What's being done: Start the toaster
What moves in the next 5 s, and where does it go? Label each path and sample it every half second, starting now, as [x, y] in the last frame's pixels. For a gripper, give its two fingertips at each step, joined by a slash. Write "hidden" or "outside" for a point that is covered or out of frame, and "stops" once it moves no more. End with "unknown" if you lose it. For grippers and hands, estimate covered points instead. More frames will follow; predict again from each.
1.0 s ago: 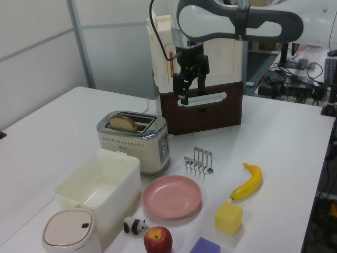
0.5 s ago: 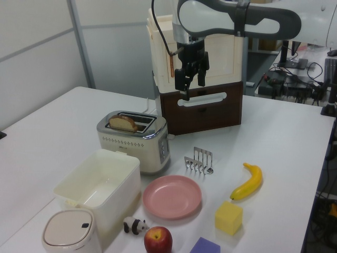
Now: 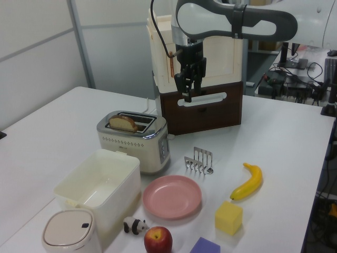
gripper: [197, 93]/[188, 101] [193, 98]/[192, 98] [182, 104]/[182, 104] [178, 115]/[178, 115] [178, 119]/[178, 119] [180, 117]/[180, 118] [182, 125]/[182, 125] [177, 128]/[177, 128] [177, 133]/[177, 133] [174, 133]/[174, 133] [174, 133]/[174, 133]

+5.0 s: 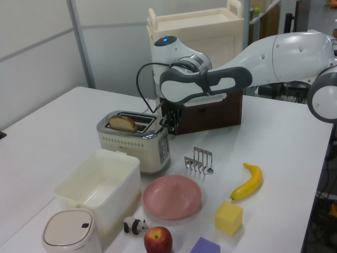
toaster lever: [171, 137] [171, 139] [171, 140] [172, 144] [172, 147] [172, 149] [172, 149] [172, 148] [171, 140] [171, 137] [171, 137]
bread slice: [124, 130] [124, 131] [124, 131] [125, 134] [125, 137] [126, 138] [126, 139] [126, 138] [124, 132] stops
gripper: [174, 133]/[174, 133] [174, 137]/[174, 137] [174, 138]/[174, 138] [174, 142]/[174, 142] [175, 145]/[175, 145] [175, 147]/[175, 147] [175, 148]/[175, 148] [175, 147]/[175, 148] [174, 135]/[174, 135] [188, 103]/[184, 107] [205, 80]/[198, 88]

